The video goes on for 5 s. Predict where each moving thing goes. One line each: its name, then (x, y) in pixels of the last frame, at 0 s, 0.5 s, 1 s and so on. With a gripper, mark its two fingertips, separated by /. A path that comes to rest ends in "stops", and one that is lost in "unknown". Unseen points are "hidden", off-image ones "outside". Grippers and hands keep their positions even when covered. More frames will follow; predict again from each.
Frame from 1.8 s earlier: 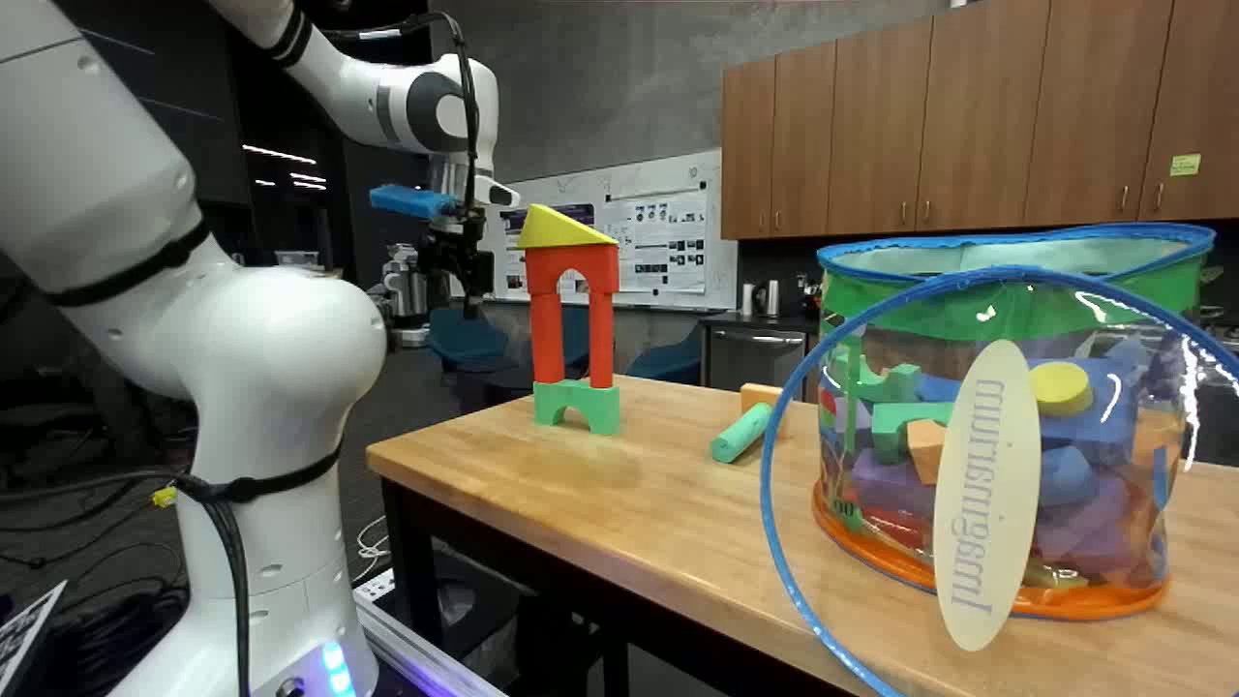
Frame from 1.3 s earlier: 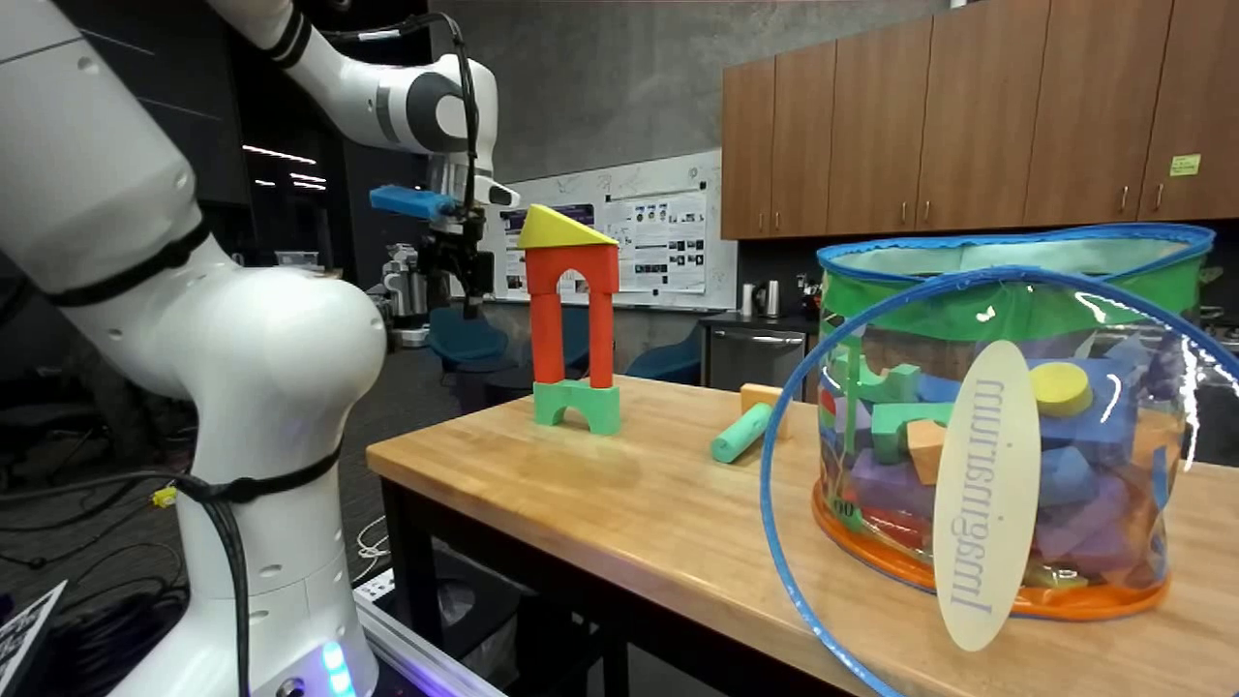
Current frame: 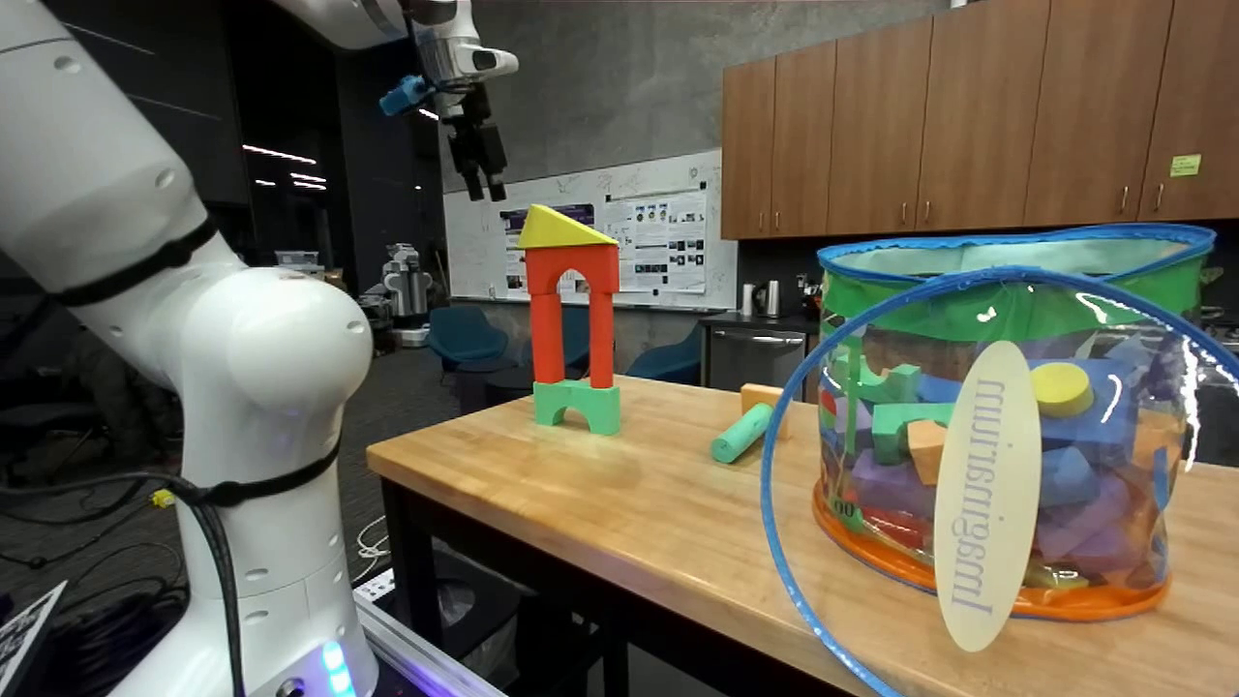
yellow triangular block: (561, 228) (561, 228) (561, 228) (561, 228) (561, 228) (564, 224) (567, 217) (612, 183) (676, 150) (769, 118) (854, 89)
gripper: (500, 202)/(480, 201) (528, 199)/(524, 199) (515, 180)/(528, 188) (515, 189)/(530, 191) (527, 207)/(545, 207) (537, 222)/(549, 222) (544, 211)/(553, 210) (577, 173)/(585, 173) (649, 142)/(655, 143) (734, 112)/(737, 115) (817, 81)/(818, 85)

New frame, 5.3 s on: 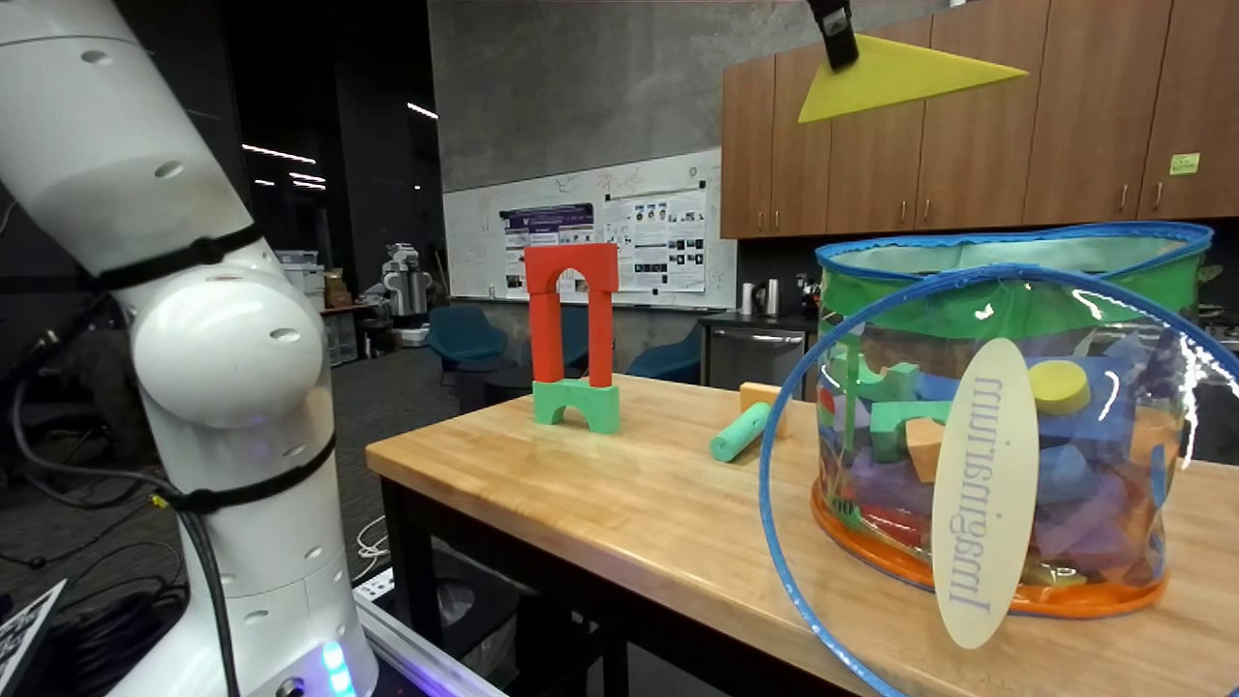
yellow triangular block: (896, 75) (922, 357) (923, 376) stops
red arch block: (573, 267) (573, 267) (573, 267) (573, 267) (573, 267) (573, 267) (573, 267) (573, 267) (580, 259) (594, 245) (608, 230)
gripper: (849, 69)/(850, 73) (868, 65)/(868, 70) (812, 70)/(810, 78) (707, 106)/(713, 108) (600, 148)/(618, 142) (542, 192)/(565, 180) (530, 235)/(550, 222) (536, 252)/(554, 240) (546, 261)/(557, 254) (553, 254)/(560, 249) (575, 231)/(582, 226)

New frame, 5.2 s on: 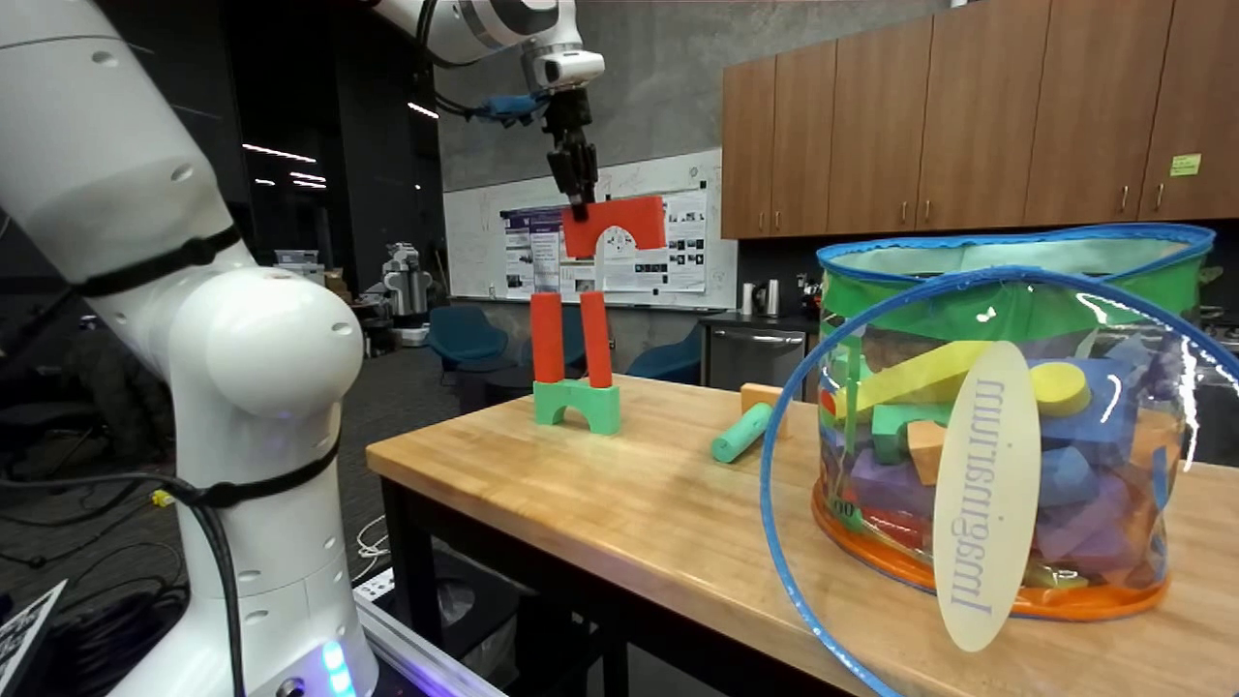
red arch block: (614, 225) (641, 208) (677, 192) (717, 172) (774, 159) (845, 143) (911, 133) (910, 205) (905, 297) (906, 352) (906, 352)
gripper: (584, 221)/(592, 217) (608, 205)/(616, 200) (642, 191)/(650, 187) (679, 171)/(688, 166) (731, 158)/(742, 153) (796, 144)/(806, 139) (855, 135)/(865, 131) (882, 134)/(895, 129) (859, 122)/(881, 114) (804, 122)/(816, 116) (710, 168)/(704, 164)

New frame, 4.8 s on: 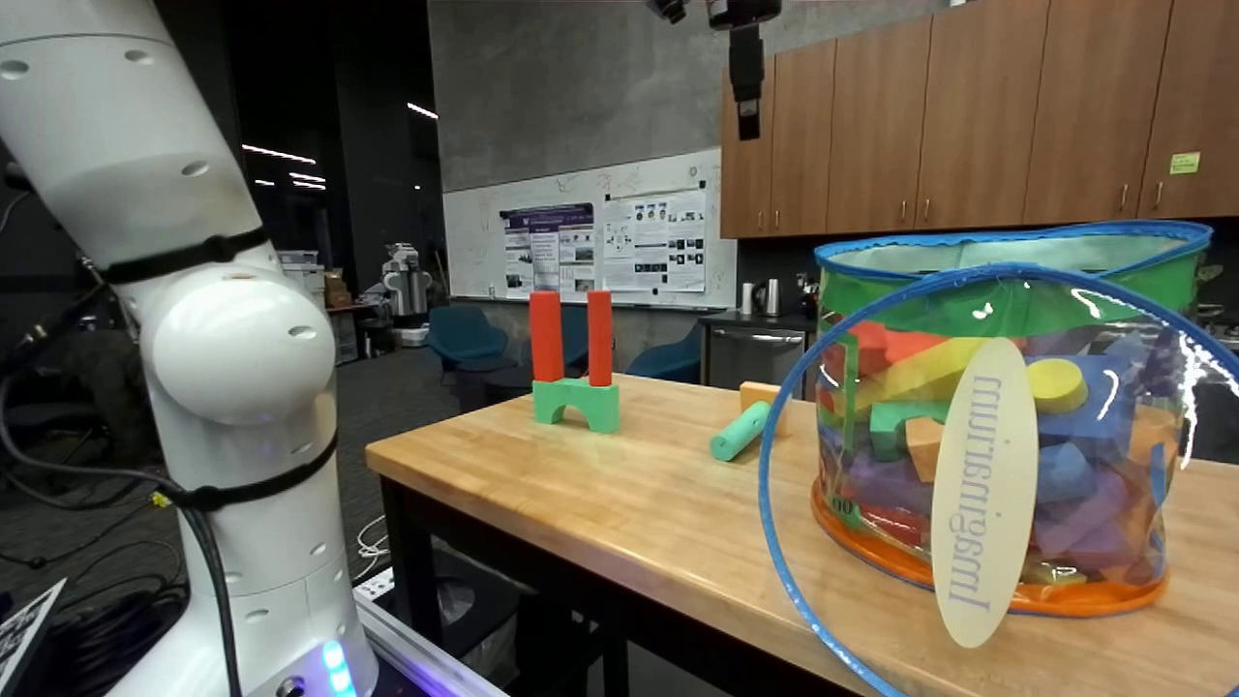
red cylinder block: (598, 339) (598, 339) (598, 339) (598, 339) (598, 339) (599, 337) (605, 324) (623, 293) (672, 246) (721, 199) (778, 160)
gripper: (749, 146)/(749, 142) (655, 206)/(647, 201) (602, 257)/(587, 251) (593, 287)/(574, 281) (607, 300)/(588, 294) (609, 317)/(600, 313) (617, 302)/(611, 300) (625, 271)/(621, 269) (648, 227)/(645, 225) (709, 163)/(704, 163) (794, 124)/(787, 126)

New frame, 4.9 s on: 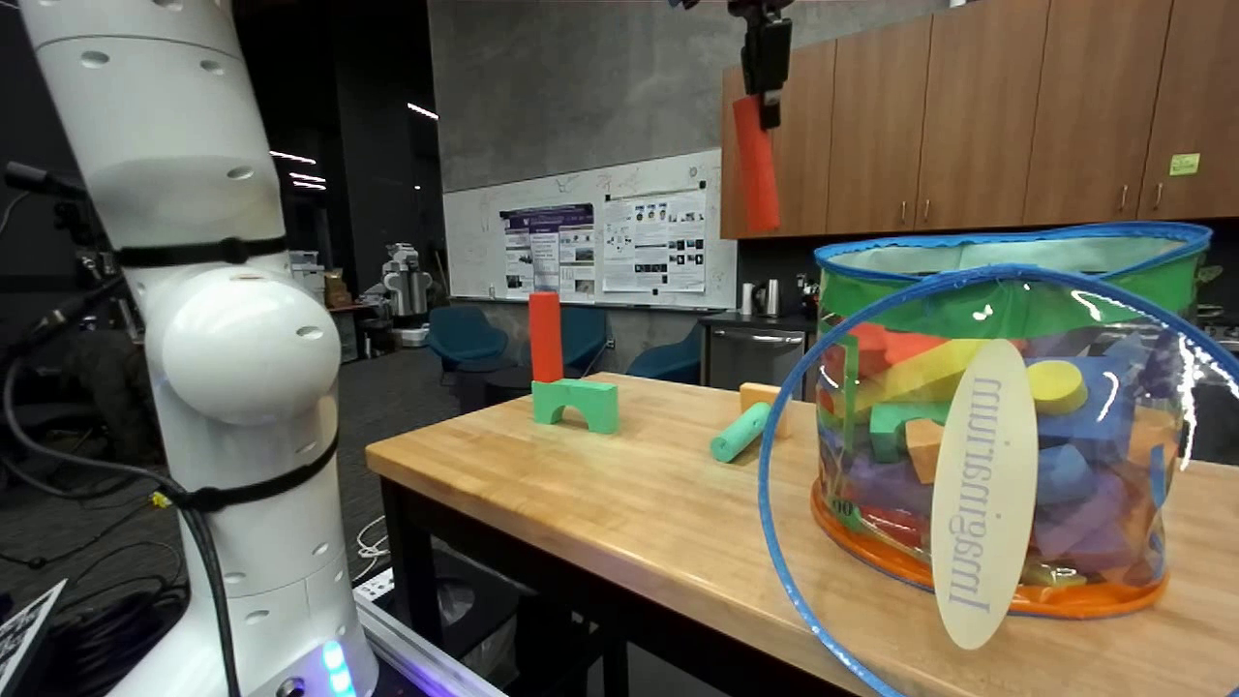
red cylinder block: (757, 165) (836, 147) (860, 158) (871, 175) (886, 203) (909, 244) (929, 281) stops
gripper: (770, 132)/(764, 134) (853, 108)/(845, 112) (900, 103)/(892, 109) (908, 110)/(905, 118) (886, 107)/(887, 127) (873, 100)/(869, 124) (874, 110)/(841, 124) (782, 161)/(745, 166) (682, 225)/(649, 226) (594, 286)/(565, 276) (543, 311)/(514, 292)

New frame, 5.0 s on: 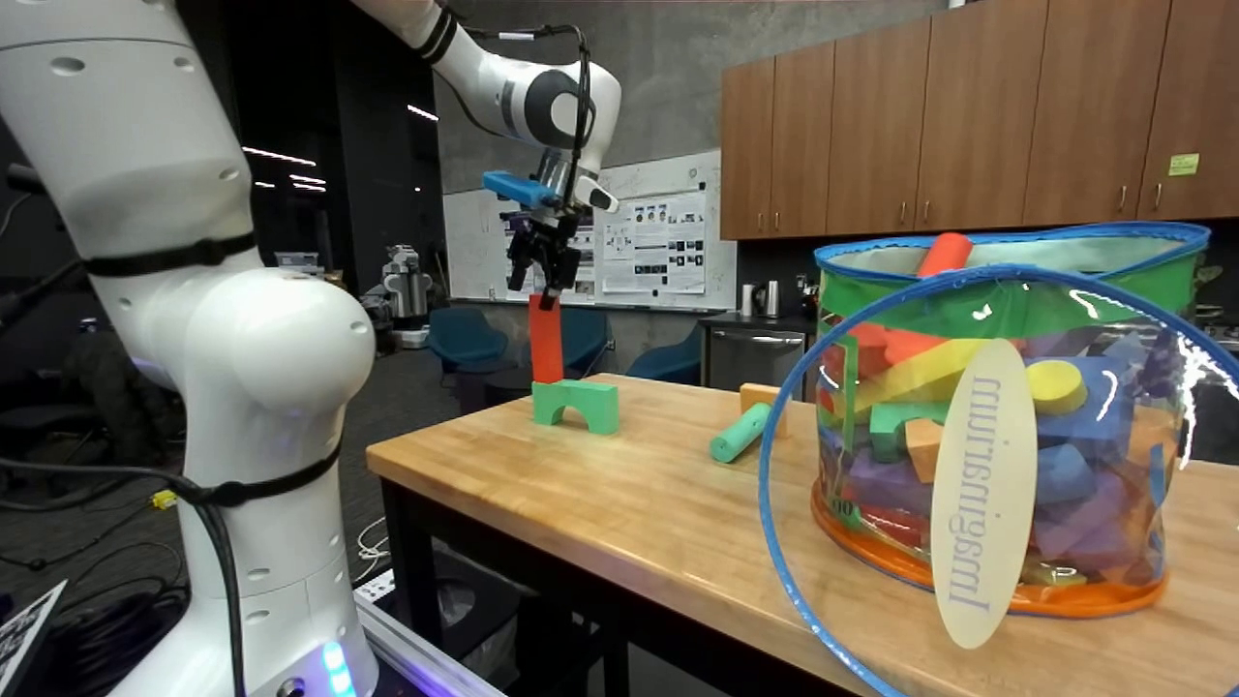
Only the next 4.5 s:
red rectangular block: (546, 337) (546, 337) (546, 337) (546, 337) (552, 330) (574, 307) (626, 257) (687, 208) (758, 168) (833, 135)
gripper: (543, 311)/(514, 292) (534, 311)/(501, 294) (551, 320)/(512, 311) (561, 320)/(522, 315) (558, 325)/(538, 323) (580, 293)/(562, 293) (628, 239)/(611, 241) (694, 191)/(675, 198) (767, 134)/(745, 146) (843, 97)/(819, 112)

